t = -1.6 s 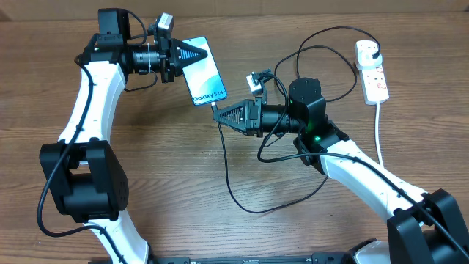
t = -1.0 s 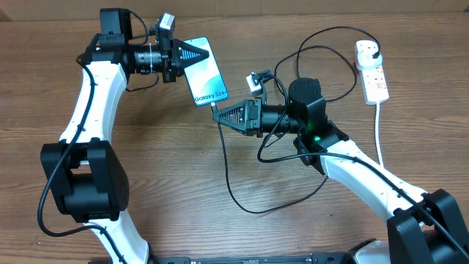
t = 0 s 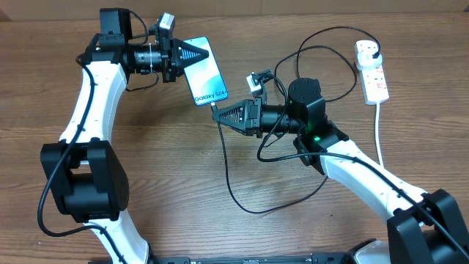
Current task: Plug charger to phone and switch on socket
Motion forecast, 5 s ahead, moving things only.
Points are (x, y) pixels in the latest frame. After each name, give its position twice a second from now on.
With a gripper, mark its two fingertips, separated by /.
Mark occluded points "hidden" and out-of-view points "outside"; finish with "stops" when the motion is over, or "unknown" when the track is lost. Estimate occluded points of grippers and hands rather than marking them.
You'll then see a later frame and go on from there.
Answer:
Galaxy smartphone: (204, 71) (205, 71) (205, 71) (205, 71) (206, 73) (207, 75) (207, 78) (202, 81) (198, 89) (194, 99) (183, 108)
black charger cable plug: (215, 109) (216, 108) (218, 108) (218, 108) (218, 109) (217, 111) (218, 114) (213, 117) (208, 124) (203, 134) (187, 143)
robot's left gripper: (207, 55)/(207, 55) (207, 55)/(207, 55) (208, 56)/(208, 56) (208, 56)/(208, 56) (209, 57)/(209, 57) (209, 60)/(209, 60) (210, 61)/(210, 61) (204, 63)/(204, 62) (199, 75)/(199, 74) (196, 86)/(196, 86) (184, 95)/(185, 95)
robot's right gripper: (216, 116)/(216, 116) (217, 115)/(217, 115) (218, 113)/(218, 113) (219, 113)/(219, 113) (219, 113)/(219, 113) (218, 116)/(218, 116) (223, 103)/(227, 108) (243, 95)/(248, 103) (244, 109)/(254, 117) (245, 111)/(257, 118) (244, 115)/(258, 122)

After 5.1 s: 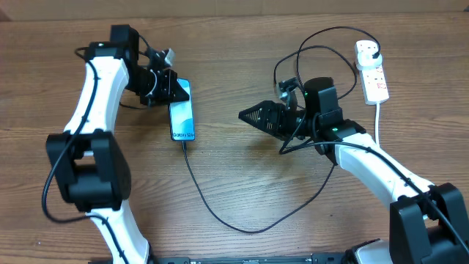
Galaxy smartphone: (181, 109) (185, 110) (189, 111) (193, 112) (193, 114) (193, 116) (197, 118) (202, 120) stops
black charger cable plug: (184, 144) (188, 144) (191, 144) (194, 144) (195, 146) (196, 147) (199, 149) (203, 149) stops
robot's left gripper: (186, 98)/(186, 98) (191, 101)/(191, 101) (197, 100)/(197, 100) (198, 100)/(198, 100) (196, 103)/(196, 103) (193, 106)/(196, 106) (190, 107)/(198, 106) (189, 107)/(197, 106) (181, 101)/(194, 99) (151, 43)/(175, 40) (117, 43)/(160, 35)
robot's right gripper: (241, 117)/(256, 124) (246, 120)/(267, 128) (252, 118)/(275, 127) (253, 117)/(277, 127) (254, 117)/(277, 127) (254, 117)/(278, 127) (254, 117)/(278, 127) (254, 117)/(278, 127) (255, 119)/(278, 128) (271, 102)/(298, 111) (351, 64)/(383, 83)

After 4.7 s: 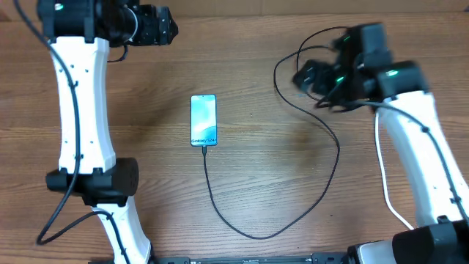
robot's left gripper: (136, 34)/(171, 30) (114, 46)/(157, 37) stops
robot's right gripper: (302, 77)/(332, 89) (377, 61)/(409, 85) (392, 64)/(422, 87) (399, 51)/(429, 70) (390, 59)/(419, 75) (384, 68)/(412, 83) (384, 67)/(412, 82) (383, 69)/(410, 85) (383, 70)/(409, 86) (382, 69)/(408, 86) (379, 70)/(405, 87)

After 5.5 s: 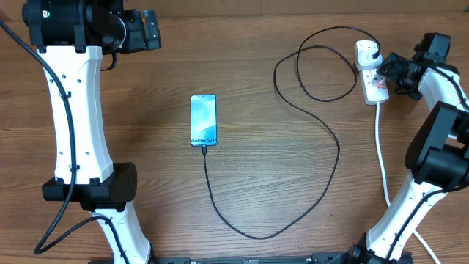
robot's right gripper: (383, 68)/(408, 85) (382, 67)/(407, 85) (382, 69)/(406, 87) (382, 69)/(406, 87) (379, 70)/(404, 87) (379, 70)/(405, 88) (381, 73)/(408, 91) (416, 46)/(451, 68) (407, 93)/(448, 116) (395, 141)/(438, 163) (386, 140)/(431, 155)

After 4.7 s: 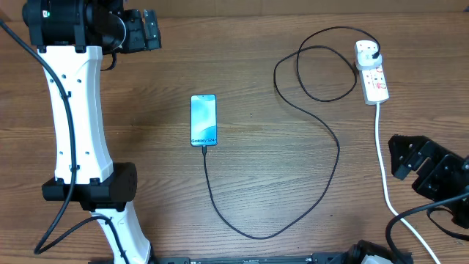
robot's left gripper: (112, 46)/(155, 37) (112, 46)/(155, 37) (112, 46)/(155, 37) (112, 46)/(155, 37) (112, 46)/(155, 37) (112, 46)/(155, 37) (112, 46)/(155, 37) (112, 47)/(155, 39) (108, 40)/(153, 31) (85, 73)/(133, 65) (95, 118)/(140, 112)
robot's right gripper: (392, 142)/(436, 162) (384, 121)/(433, 126) (360, 97)/(408, 92) (348, 131)/(393, 125) (338, 142)/(379, 136) (328, 150)/(366, 145) stops

